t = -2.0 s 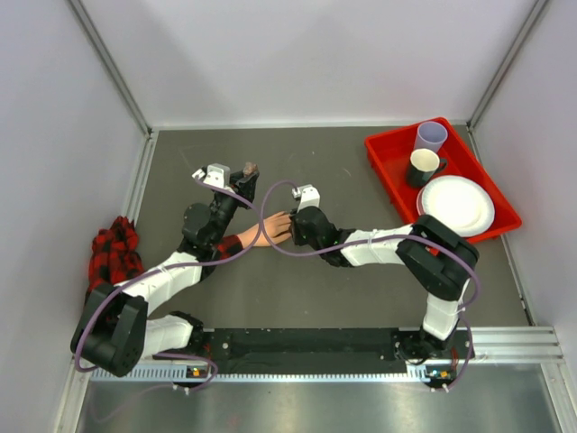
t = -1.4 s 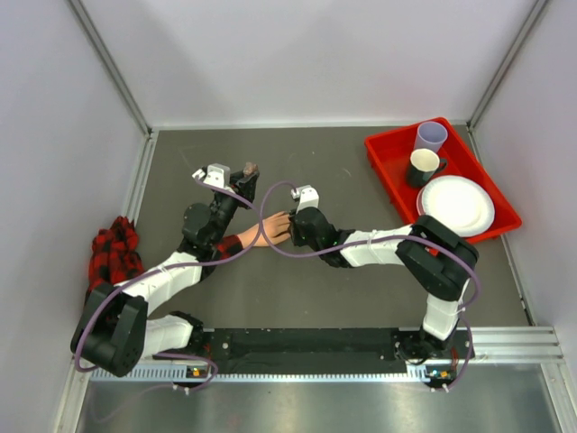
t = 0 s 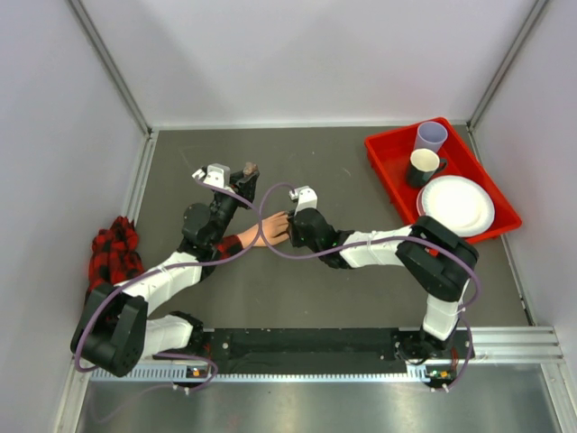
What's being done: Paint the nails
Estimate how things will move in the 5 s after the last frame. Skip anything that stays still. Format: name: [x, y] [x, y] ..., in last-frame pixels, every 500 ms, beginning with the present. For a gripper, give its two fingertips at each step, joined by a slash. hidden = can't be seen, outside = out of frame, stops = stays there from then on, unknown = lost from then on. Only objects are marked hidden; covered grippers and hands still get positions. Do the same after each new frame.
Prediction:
nail polish bottle: [251, 169] [251, 169] [251, 169] [269, 172] [288, 197] [297, 239] [295, 245] stops
white brush cap: hidden hidden hidden hidden hidden [334, 233] [312, 235] [305, 231] stops
robot's left gripper: [250, 169]/[256, 171] [250, 169]/[256, 171] [250, 169]/[256, 171] [255, 167]/[261, 169] [298, 206]/[300, 211] [300, 243]/[301, 250] stops
robot's right gripper: [290, 229]/[292, 228] [289, 229]/[292, 228] [291, 223]/[293, 222] [321, 222]/[324, 221] [347, 228]/[350, 227] [328, 230]/[330, 228] [311, 230]/[314, 228] [303, 227]/[305, 225] stops

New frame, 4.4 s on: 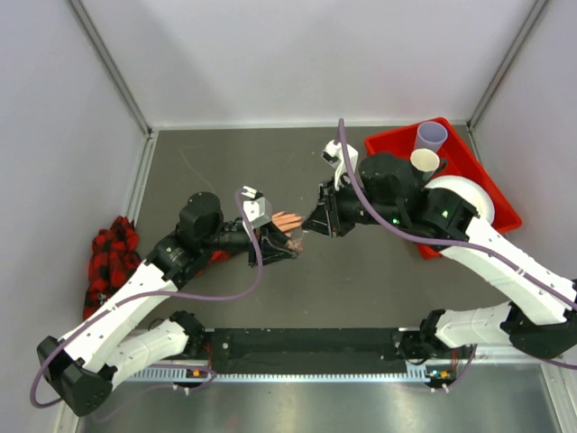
nail polish bottle: [295, 244] [295, 244] [295, 244] [295, 244] [294, 243] [293, 241] hidden [300, 260] [298, 262] [299, 258] [299, 249]
white brush cap: [305, 229] [302, 229] [304, 230] [302, 232] hidden hidden hidden [305, 249] [303, 251] [302, 248] [302, 239]
robot's left gripper: [298, 246]/[298, 254] [298, 246]/[298, 253] [298, 246]/[298, 253] [298, 246]/[298, 253] [297, 244]/[298, 251] [296, 239]/[299, 245] [301, 228]/[304, 234] [305, 258]/[304, 265] [304, 263]/[303, 270] [304, 264]/[303, 271] [299, 237]/[301, 244]
robot's right gripper: [303, 225]/[306, 223] [301, 225]/[303, 223] [302, 226]/[304, 224] [301, 228]/[303, 226] [298, 235]/[300, 234] [295, 233]/[298, 233] [291, 227]/[317, 223] [322, 247]/[332, 227] [306, 256]/[308, 244] [300, 254]/[301, 246] [295, 230]/[295, 229]

